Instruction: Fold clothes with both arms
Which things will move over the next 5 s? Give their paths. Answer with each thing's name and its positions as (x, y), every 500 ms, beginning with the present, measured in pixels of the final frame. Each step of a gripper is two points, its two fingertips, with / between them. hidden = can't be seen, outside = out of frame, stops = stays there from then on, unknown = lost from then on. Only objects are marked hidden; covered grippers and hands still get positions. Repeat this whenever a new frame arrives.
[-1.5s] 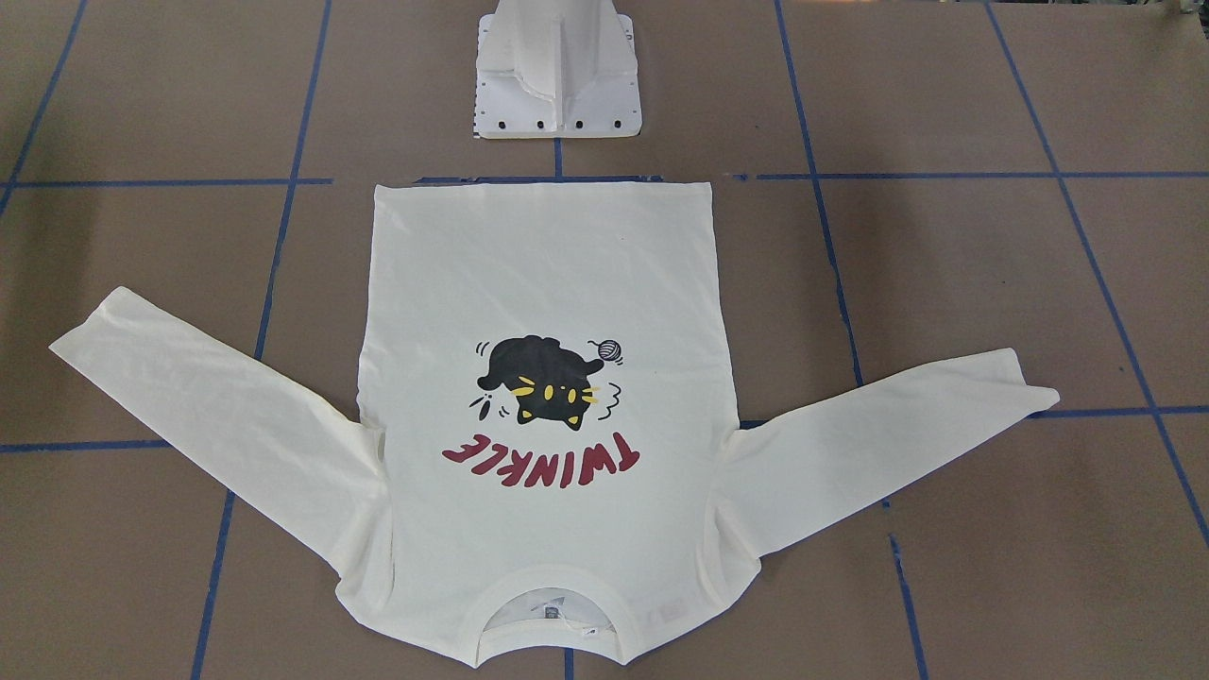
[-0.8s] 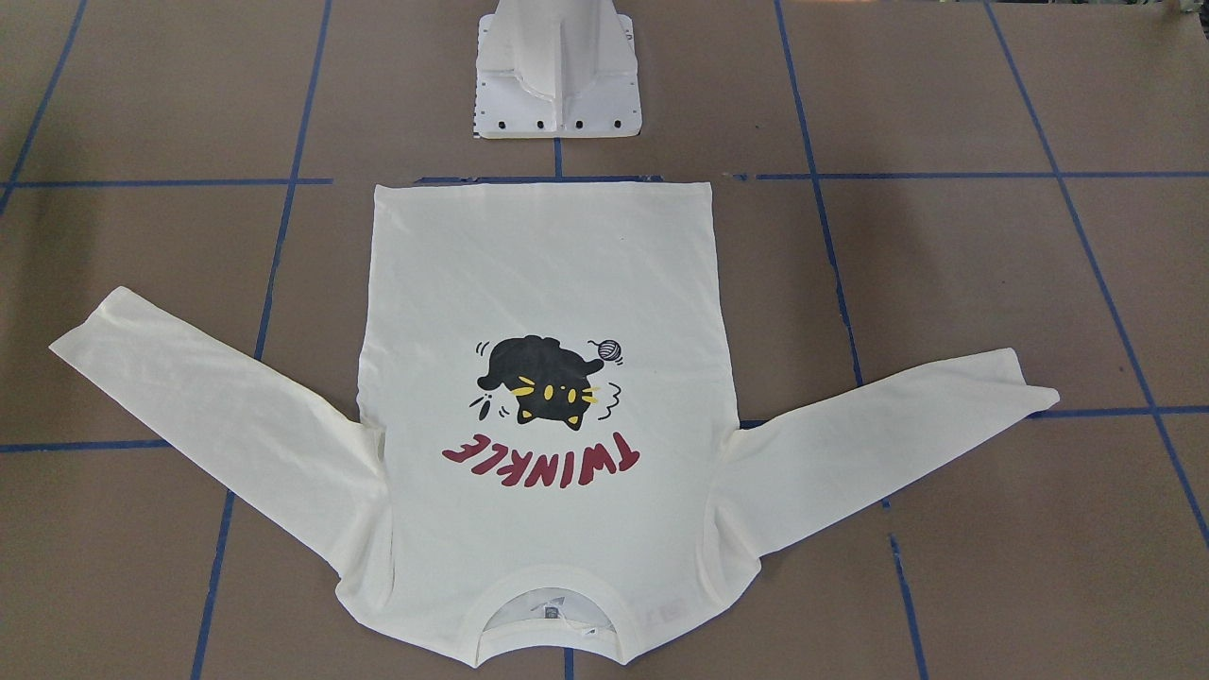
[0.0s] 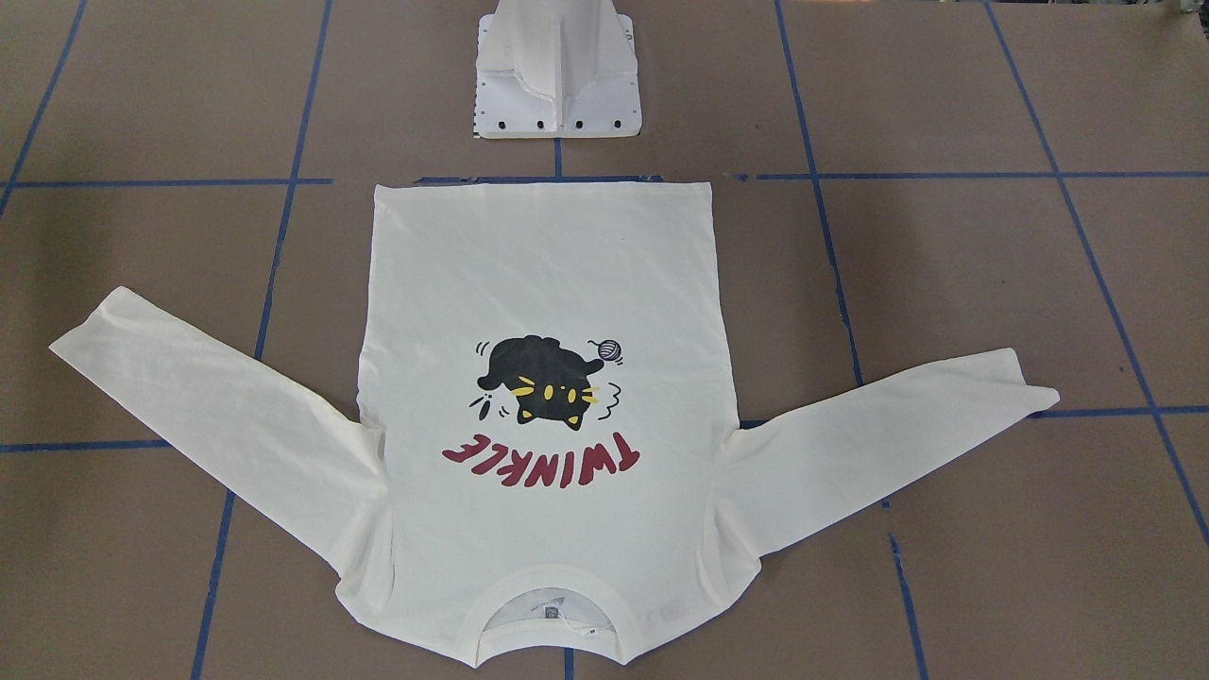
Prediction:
white long-sleeve shirt with cat print: (548, 419) (548, 419) (548, 419) (548, 419) (548, 419) (548, 419) (548, 419) (552, 420) (565, 422) (578, 425) (589, 427)
robot's right gripper: outside outside (35, 323)/outside (60, 336)/(9, 344) (76, 340)/(29, 348) (75, 350)/(56, 353) (78, 350)/(77, 350) (111, 320)/(110, 320) (220, 338)/(219, 338) (445, 393)/(443, 393) (636, 435)/(635, 435)

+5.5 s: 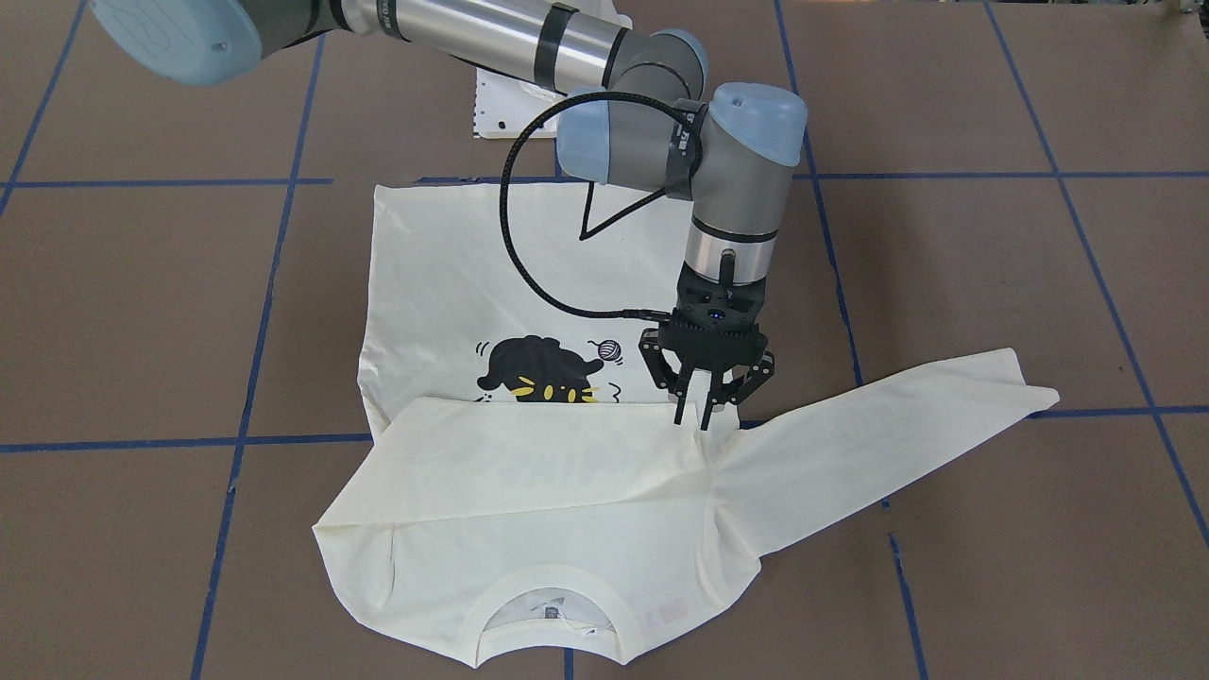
robot's left gripper: outside outside (1159, 371)/(1076, 332) (1077, 371)/(1004, 339) (1083, 408)/(1021, 376) (1105, 427)/(1056, 402) (1102, 422)/(1056, 397) (1092, 415)/(1048, 389) (1090, 415)/(1047, 389) (1087, 414)/(1044, 388) (1081, 413)/(1039, 387)
robot's right gripper: (695, 425)/(685, 423) (733, 437)/(659, 419) (560, 480)/(472, 465) (321, 454)/(226, 458) (219, 416)/(120, 427) (212, 413)/(113, 425) (209, 412)/(110, 423) (202, 413)/(103, 423) stops

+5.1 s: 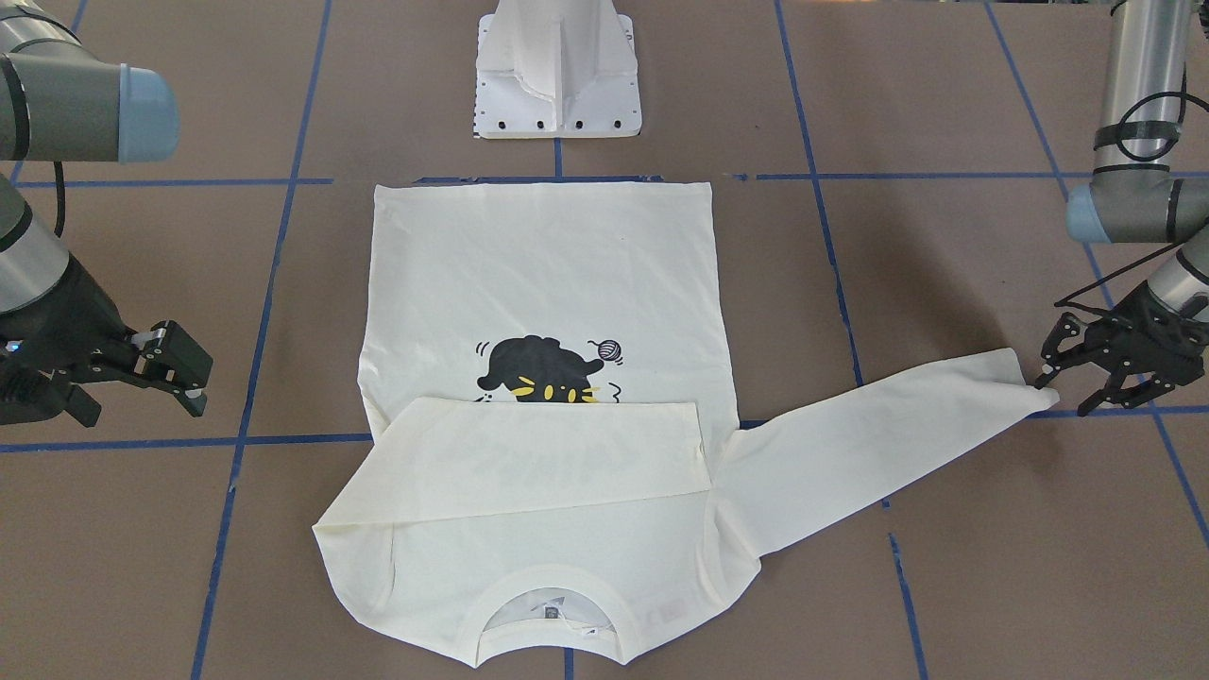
white long-sleeve shirt with cat print: (589, 427) (589, 427) (589, 427) (586, 427) (571, 426) (557, 425) (545, 425) stops
robot's left gripper: (1079, 412)/(1038, 387) (1064, 410)/(1029, 387) (1042, 400)/(1039, 398) (1027, 399)/(1026, 399) (961, 393)/(960, 392) (702, 342)/(701, 342) (457, 335)/(456, 335) (436, 382)/(435, 383) (421, 380)/(377, 383) (459, 349)/(380, 338) (572, 293)/(501, 269)
robot's right gripper: (199, 409)/(101, 419) (198, 409)/(99, 419) (196, 409)/(97, 418) (196, 408)/(98, 417) (174, 410)/(75, 419) (37, 413)/outside outside outside outside outside (142, 294)/(53, 302)

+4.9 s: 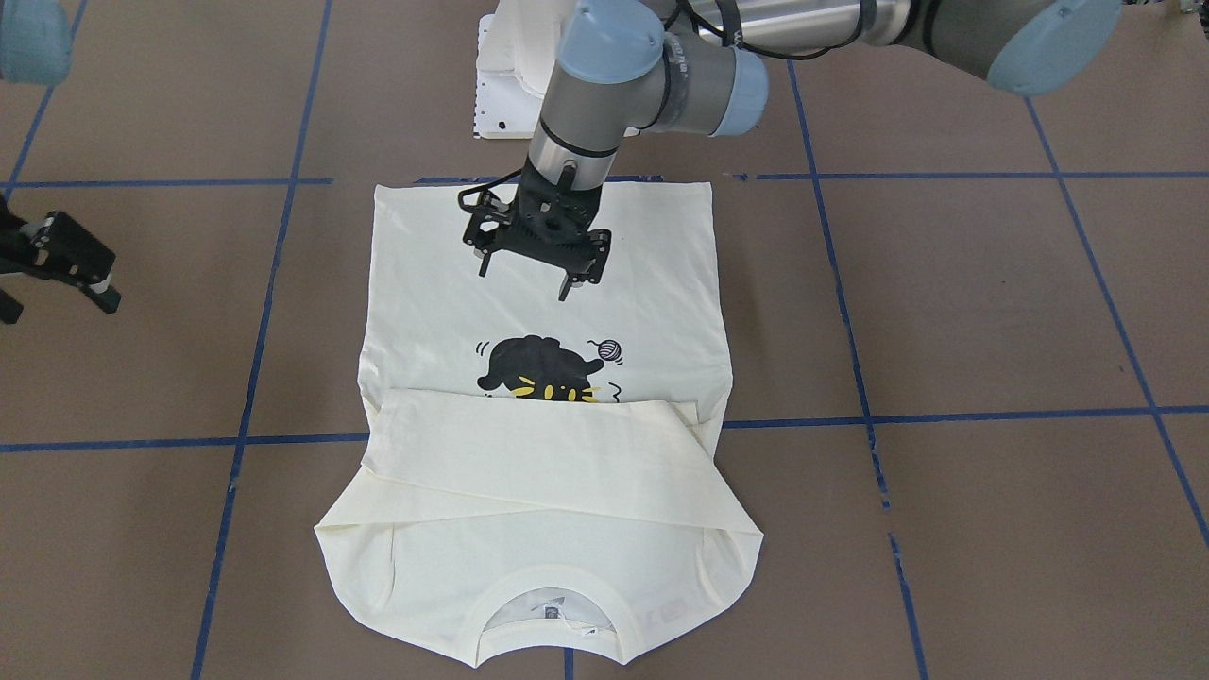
robot's left gripper: (558, 298)/(487, 275) (650, 279)/(584, 255) (717, 256)/(657, 241) (720, 231)/(680, 224) (720, 214)/(686, 208) (722, 194)/(689, 189) (716, 185)/(690, 183) (707, 184)/(682, 182) (711, 189)/(686, 188) (713, 190)/(688, 190) (703, 190)/(697, 190)
robot's right gripper: (116, 306)/(25, 316) (318, 227)/(245, 228) (371, 156)/(308, 154) stops

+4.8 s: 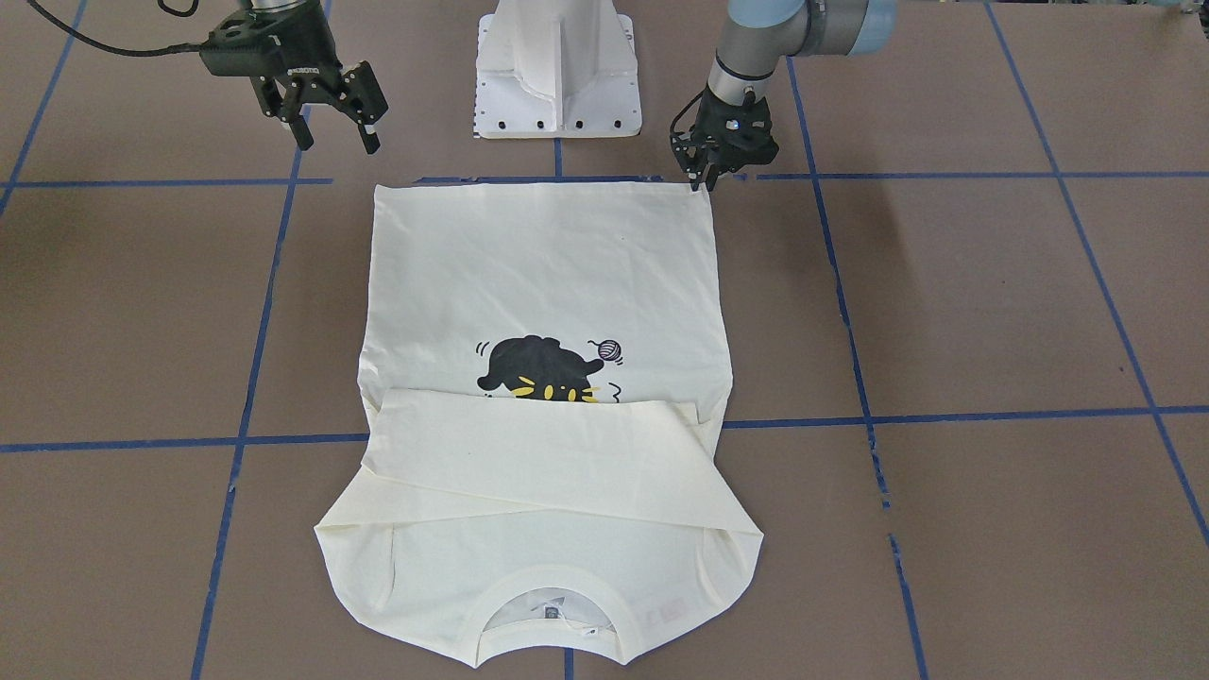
white long-sleeve shirt with cat print: (542, 425) (542, 425) (542, 425) (542, 425) (542, 425) (542, 425) (542, 425) (542, 425) (542, 425) (542, 425) (540, 375)
robot's right gripper: (373, 153)/(312, 149) (373, 153)/(312, 150) (370, 156)/(310, 153) (367, 167)/(309, 165) (374, 201)/(327, 195) (388, 202)/(347, 198) (391, 198)/(360, 195) (392, 193)/(366, 190) (389, 193)/(370, 191) (379, 191)/(379, 191) (371, 160)/(371, 160)

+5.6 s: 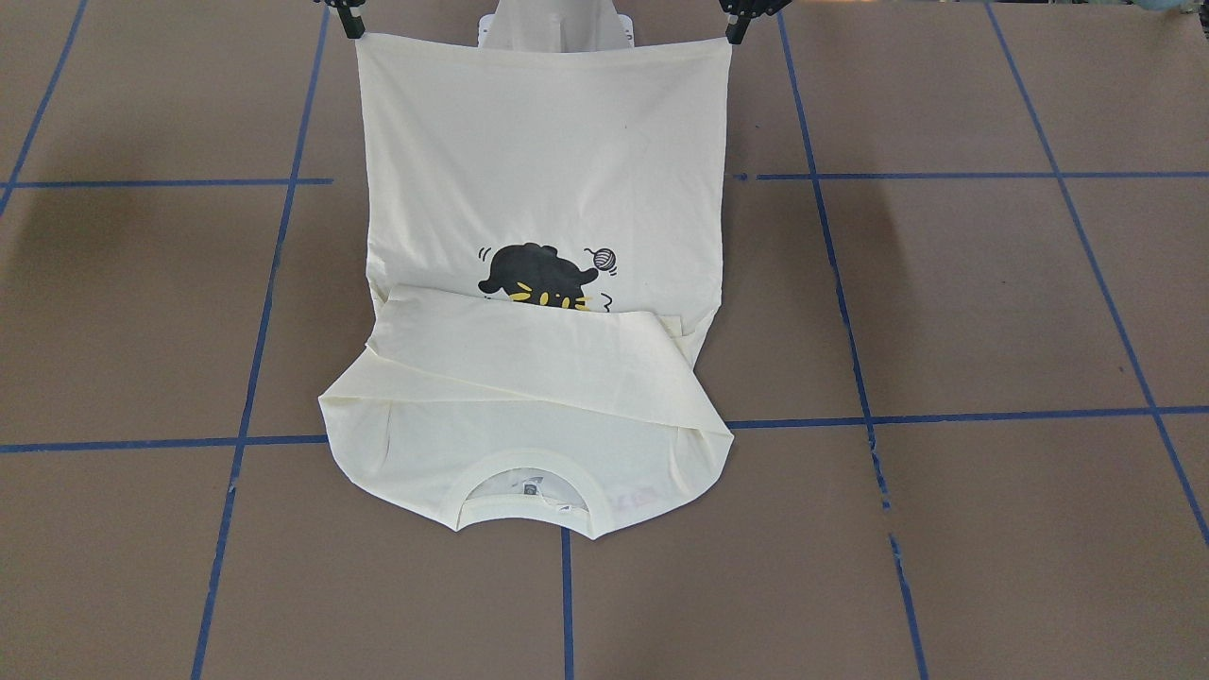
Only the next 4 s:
white long-sleeve shirt with cat print: (536, 283) (534, 310) (533, 337) (534, 367) (534, 384) stops
robot's left gripper: (731, 44)/(731, 44) (711, 93)/(710, 93) (741, 252)/(740, 252) (731, 403)/(731, 403) (729, 477)/(728, 477) (747, 467)/(731, 465) (767, 358)/(701, 338) (714, 305)/(673, 293) (720, 300)/(685, 291)
robot's right gripper: (358, 37)/(358, 37) (329, 68)/(329, 68) (287, 219)/(287, 219) (319, 384)/(319, 384) (322, 444)/(322, 444) (319, 449)/(314, 448) (342, 440)/(288, 431) (351, 437)/(275, 425) (351, 437)/(274, 425)

